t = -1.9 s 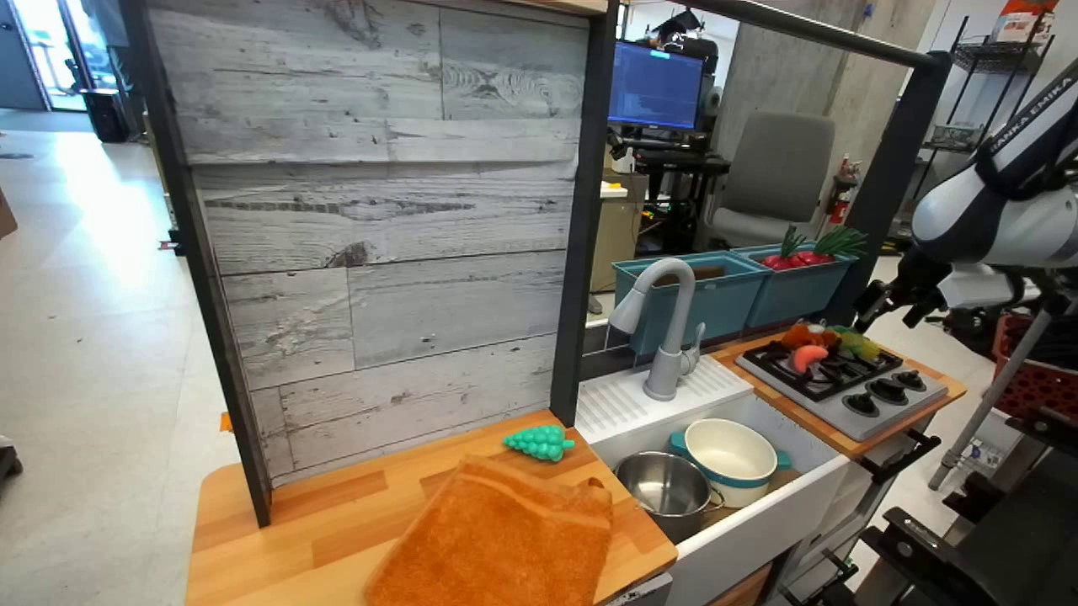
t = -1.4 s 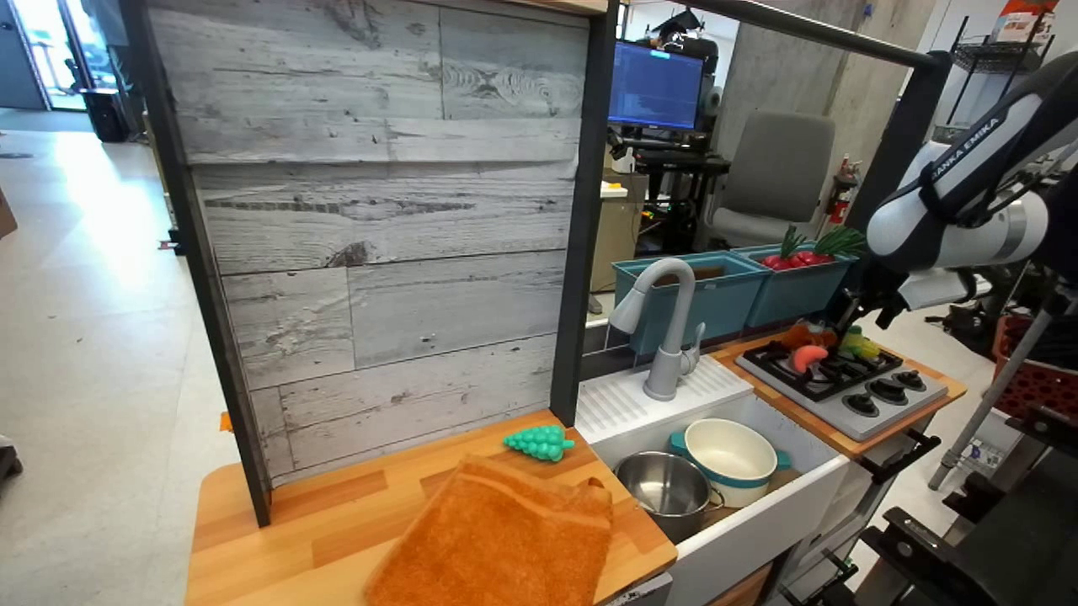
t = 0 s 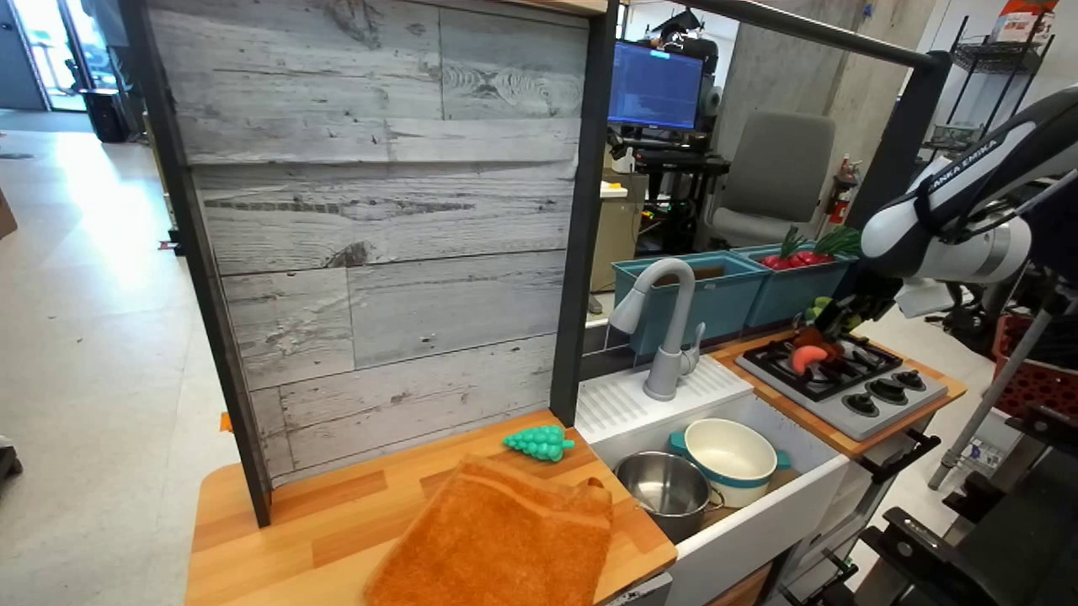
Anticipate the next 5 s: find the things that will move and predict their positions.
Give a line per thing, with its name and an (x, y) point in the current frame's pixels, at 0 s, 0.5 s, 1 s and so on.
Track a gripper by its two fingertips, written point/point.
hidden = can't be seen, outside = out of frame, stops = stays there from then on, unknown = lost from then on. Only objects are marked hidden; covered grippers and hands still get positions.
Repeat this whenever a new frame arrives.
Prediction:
yellow toy corn cob: (835, 313) (831, 298) (819, 281) (774, 333) (734, 384) (721, 427) (729, 443) (729, 457) stops
gripper: (843, 335)/(835, 337) (832, 325)/(832, 325) (814, 312)/(814, 312) (787, 364)/(787, 364) (739, 421)/(739, 421) (737, 460)/(737, 460) (756, 448)/(738, 457) (773, 436)/(740, 454) (797, 386)/(760, 404) (813, 365)/(780, 376) (794, 394)/(765, 412)

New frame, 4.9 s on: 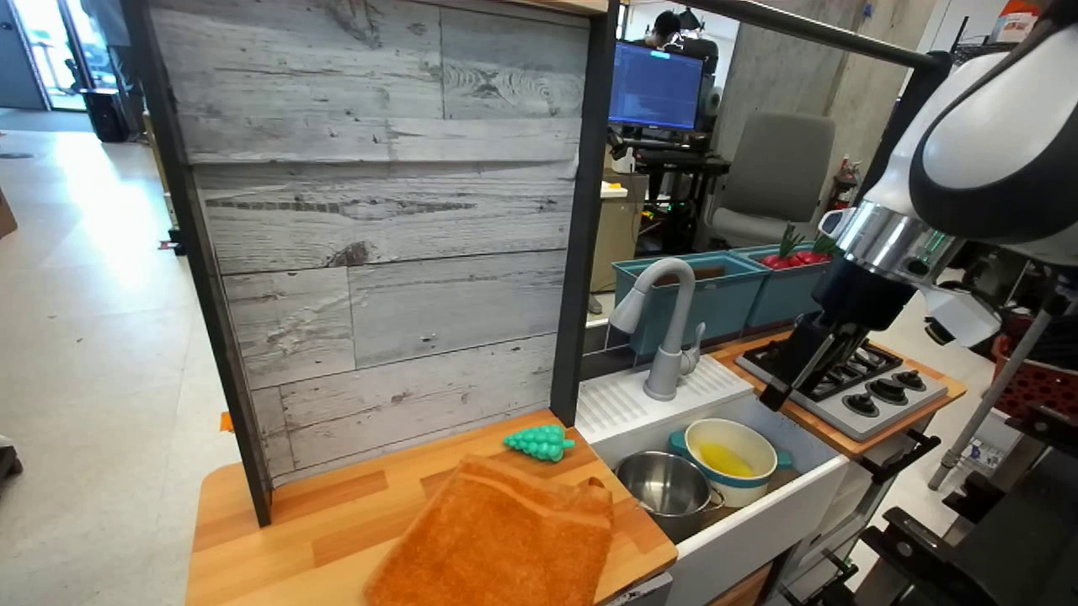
green toy grapes: (539, 443) (539, 443) (539, 443) (539, 442) (539, 441) (539, 440) (551, 429) (558, 430) (558, 438) (534, 438) (533, 438)
gripper: (801, 391)/(770, 407) (715, 371)/(693, 406) (624, 394)/(603, 448) (620, 397)/(597, 450) (566, 405)/(530, 456) (539, 428)/(492, 473) (552, 412)/(505, 454) (566, 408)/(518, 450) (587, 433)/(549, 465) (572, 456)/(561, 465) (580, 442)/(547, 468)

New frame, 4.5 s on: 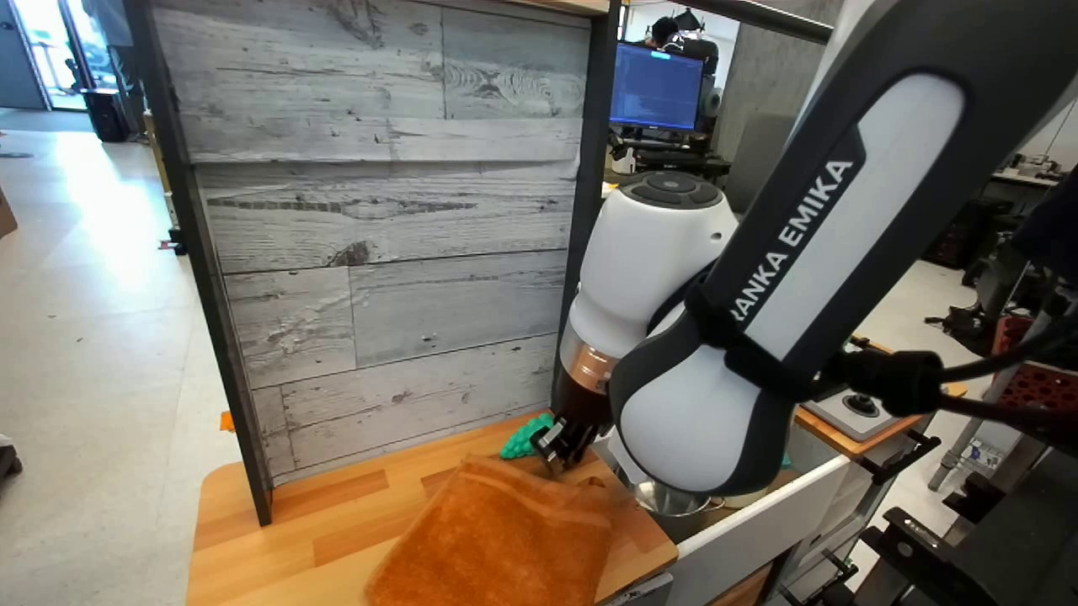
green toy grapes: (532, 438) (533, 438) (533, 438) (534, 438) (534, 438) (534, 438) (536, 438) (539, 436) (541, 432) (546, 432) (562, 444)
gripper: (572, 456)/(561, 464) (579, 441)/(544, 468) (571, 389)/(514, 425) (614, 375)/(573, 421) (602, 407)/(557, 454) (586, 419)/(539, 465) (562, 416)/(511, 454) (555, 426)/(506, 455) (542, 435)/(509, 453) (564, 427)/(528, 445) (705, 413)/(660, 419)

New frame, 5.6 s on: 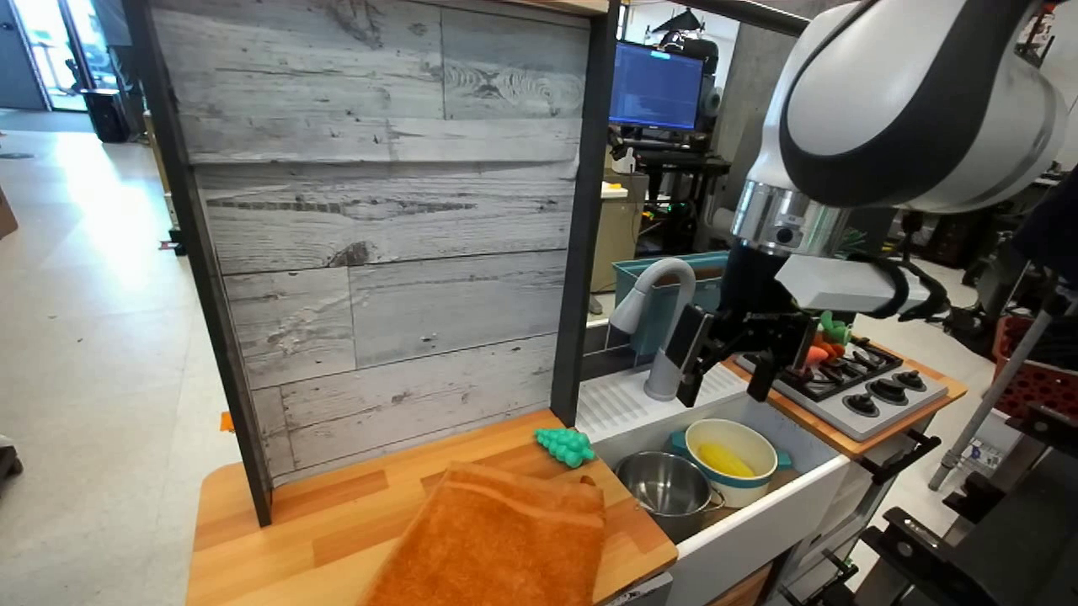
green toy grapes: (564, 446) (564, 446) (569, 447) (580, 443) (659, 428) (738, 412) (802, 402) (768, 422) (733, 443) (705, 459) (704, 458)
gripper: (753, 398)/(688, 403) (659, 404)/(595, 421) (610, 441)/(549, 462) (593, 449)/(556, 462) (586, 436)/(560, 445) (669, 403)/(667, 403) (794, 429)/(792, 429) (741, 418)/(739, 417) (736, 430)/(707, 426) (800, 400)/(737, 400) (906, 333)/(845, 356)

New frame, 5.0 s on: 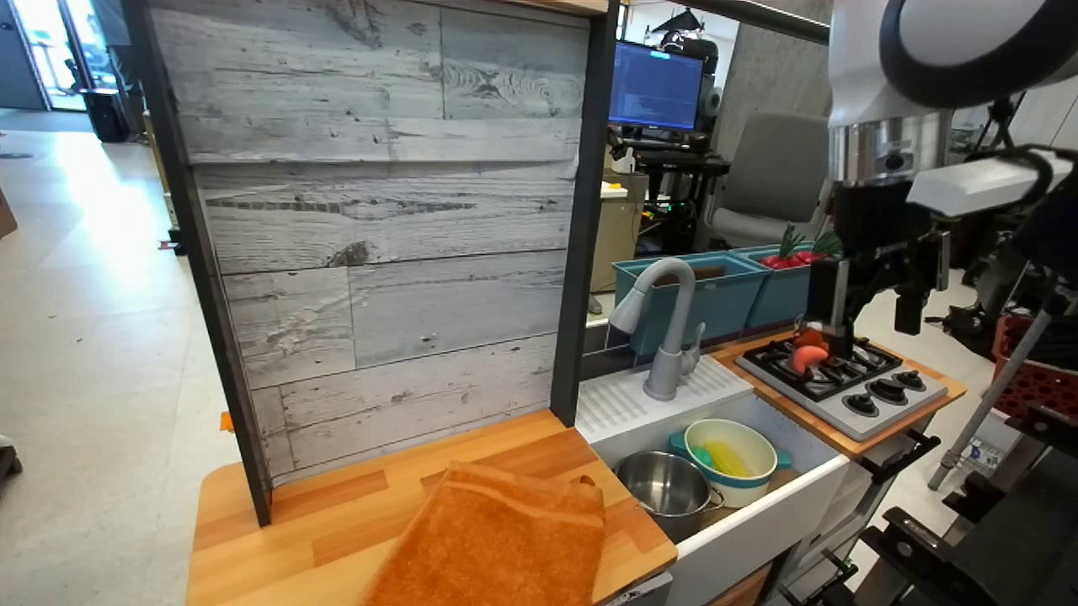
orange towel: (492, 547) (492, 547) (492, 547) (492, 547) (492, 547) (492, 547) (502, 548) (510, 537) (453, 567) (463, 565) (532, 524)
gripper: (906, 333)/(845, 356) (900, 330)/(839, 354) (735, 370)/(666, 405) (667, 418)/(598, 461) (639, 430)/(567, 478) (564, 505)/(486, 568) (568, 538)/(490, 598) (585, 533)/(506, 569) (504, 572)/outside (489, 594)/outside (592, 523)/(512, 554)

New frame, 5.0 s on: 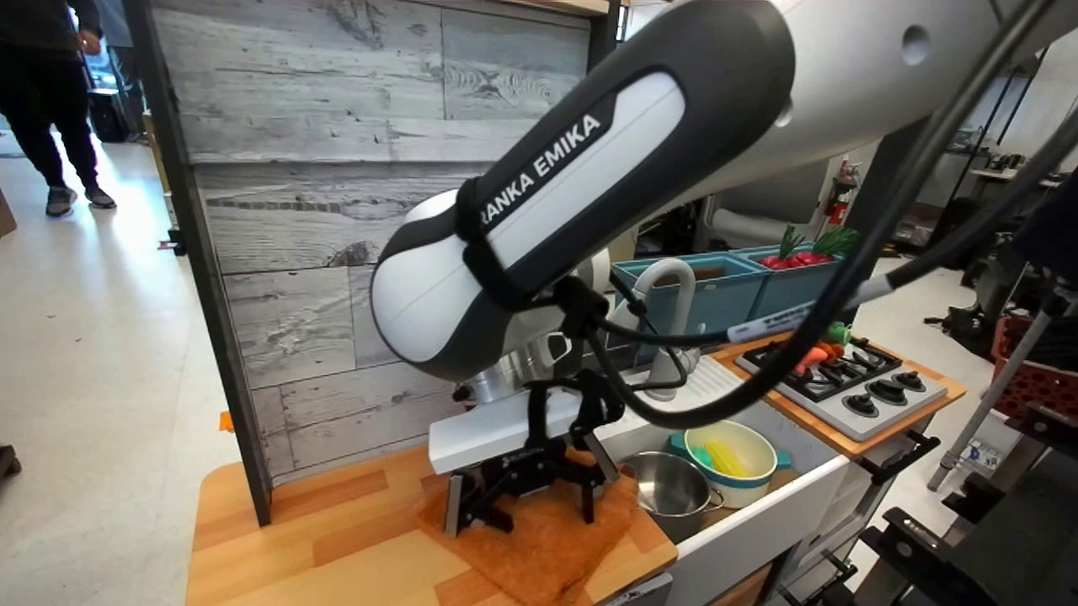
orange towel: (532, 524) (499, 546) (472, 568) (497, 558) (526, 547) (545, 546) (565, 545) (539, 564) (505, 586) (546, 577) (581, 569)
gripper: (592, 523)/(512, 554) (572, 540)/(489, 583) (534, 579)/outside (604, 534)/(524, 577) (568, 564)/outside outside (625, 544)/(545, 595) (616, 553)/outside outside (640, 586)/outside (653, 572)/outside

